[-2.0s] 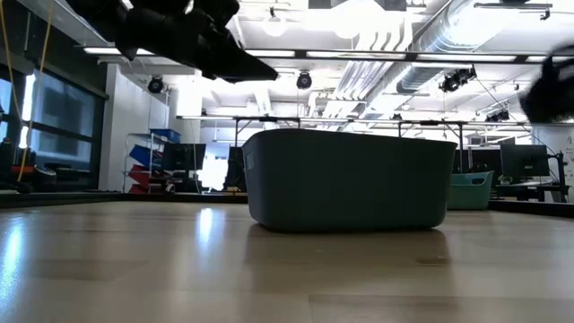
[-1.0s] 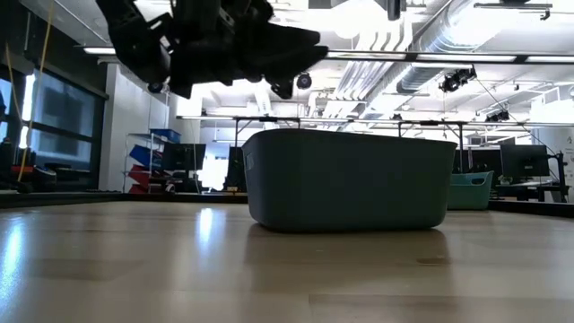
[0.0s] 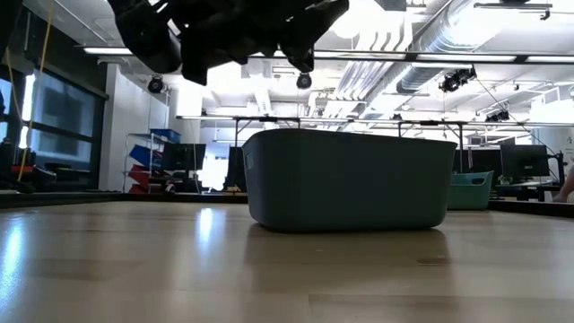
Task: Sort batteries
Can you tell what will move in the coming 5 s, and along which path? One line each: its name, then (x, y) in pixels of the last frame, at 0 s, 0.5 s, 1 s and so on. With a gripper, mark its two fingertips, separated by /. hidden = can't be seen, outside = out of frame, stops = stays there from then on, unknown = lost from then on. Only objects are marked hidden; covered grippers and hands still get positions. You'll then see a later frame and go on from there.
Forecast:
dark cylindrical battery: hidden (308, 15) (305, 66) hidden hidden hidden hidden hidden hidden hidden hidden
robot's left gripper: (347, 2)/outside outside (303, 92)/(300, 91) (316, 187)/(311, 190) (320, 176)/(310, 183) (323, 69)/(319, 65) (279, 71)/(276, 68) (277, 76)/(275, 72) (277, 76)/(274, 72) (262, 70)/(261, 68) (245, 89)/(242, 87)
robot's right gripper: outside outside outside outside outside outside outside outside outside (426, 66)/(426, 67) (330, 165)/(330, 165)

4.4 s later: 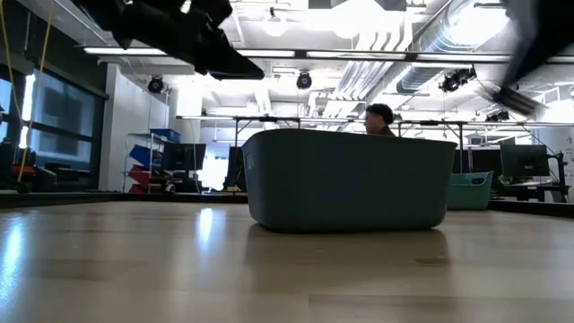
dark cylindrical battery: (518, 102) hidden hidden hidden hidden hidden hidden hidden (317, 103) hidden hidden
robot's left gripper: (264, 77)/(263, 75) (250, 79)/(248, 77) (240, 99)/(237, 98) (240, 100)/(238, 99) (254, 75)/(253, 72) (253, 77)/(251, 75) (252, 78)/(251, 76) (241, 87)/(241, 86) (218, 85)/(217, 85) (214, 91)/(213, 91) (215, 89)/(214, 89)
robot's right gripper: (490, 99)/(489, 99) (325, 148)/(326, 149) (336, 168)/(336, 169) (405, 52)/(401, 63) outside outside outside outside (315, 132)/(315, 132) (352, 192)/(352, 192) (363, 200)/(360, 199)

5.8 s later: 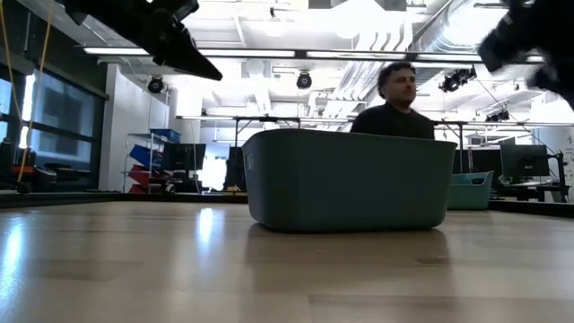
robot's left gripper: (222, 79)/(221, 78) (226, 72)/(225, 71) (228, 69)/(227, 68) (229, 66)/(228, 65) (228, 68)/(227, 67) (227, 70)/(226, 69) (229, 65)/(228, 65) (229, 65)/(229, 64) (229, 65)/(229, 64) (230, 64)/(229, 63) (232, 60)/(231, 59)
robot's right gripper: outside outside outside/(568, 218) (451, 203)/(470, 207) (449, 224)/(475, 226) (460, 213)/(462, 213) (402, 120)/(403, 121) (422, 174)/(424, 174) (429, 193)/(436, 192) (421, 137)/(436, 135) (503, 57)/(509, 72)

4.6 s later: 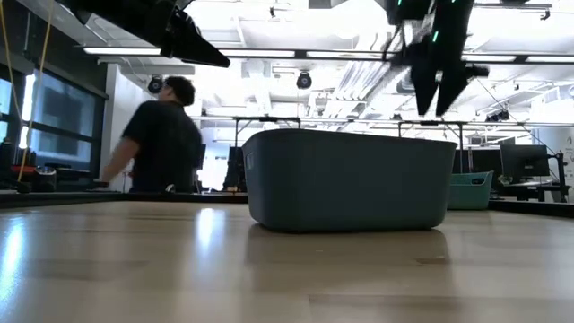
small cylindrical battery: hidden hidden hidden hidden hidden (515, 154) (448, 112) hidden hidden hidden hidden
robot's right gripper: (422, 118)/(437, 119) (565, 43)/(560, 66) outside outside outside (511, 159)/(512, 159) (444, 122)/(445, 122) (423, 183)/(425, 183) (426, 195)/(432, 194) (423, 157)/(436, 155) (380, 70)/(391, 72)

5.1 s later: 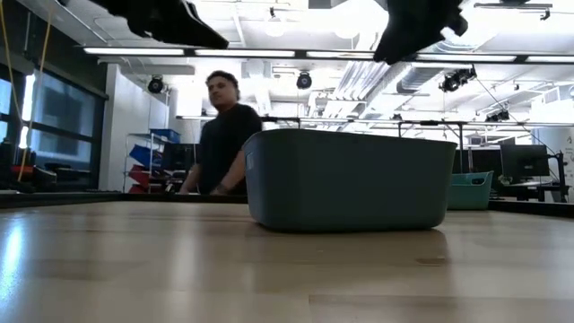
grey plastic bin: (349, 180) (349, 180) (349, 180) (349, 180) (350, 180) (352, 180) (319, 181) (285, 181) (265, 182) (257, 182) (257, 184)
robot's left gripper: (229, 47)/(227, 47) (195, 39)/(183, 38) (242, 104)/(200, 109) (260, 135)/(221, 143) (270, 137)/(255, 140) (271, 154)/(243, 162) (260, 178)/(256, 179) (272, 173)/(272, 173) (267, 177)/(267, 177) (262, 176)/(262, 176) (262, 159)/(263, 160)
robot's right gripper: (376, 61)/(387, 64) (384, 101)/(392, 102) (410, 14)/(415, 27) (407, 1)/(413, 17) outside/(411, 13) outside/(410, 12) outside/(410, 11) outside/(410, 10) outside/(410, 11) outside/(410, 11) outside

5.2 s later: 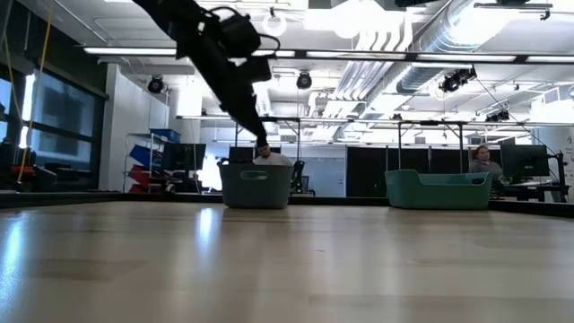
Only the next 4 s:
green plastic bin: (439, 190) (439, 190) (438, 190) (433, 190) (401, 189) (350, 184) (328, 181) (328, 185) (329, 188)
robot's left gripper: (263, 139)/(264, 139) (252, 93)/(255, 88) (211, 94)/(211, 87) (204, 101)/(203, 95) (204, 101)/(203, 95) (204, 101)/(203, 95) (204, 101)/(203, 95) (204, 102)/(203, 95) (210, 82)/(211, 74)
robot's right gripper: outside/(396, 1) (376, 80)/(394, 88) (379, 155)/(400, 157) (382, 181)/(393, 181) (368, 180)/(369, 180) (335, 171)/(335, 171) (333, 169)/(333, 169) (329, 161)/(326, 156) (342, 97)/(342, 100)

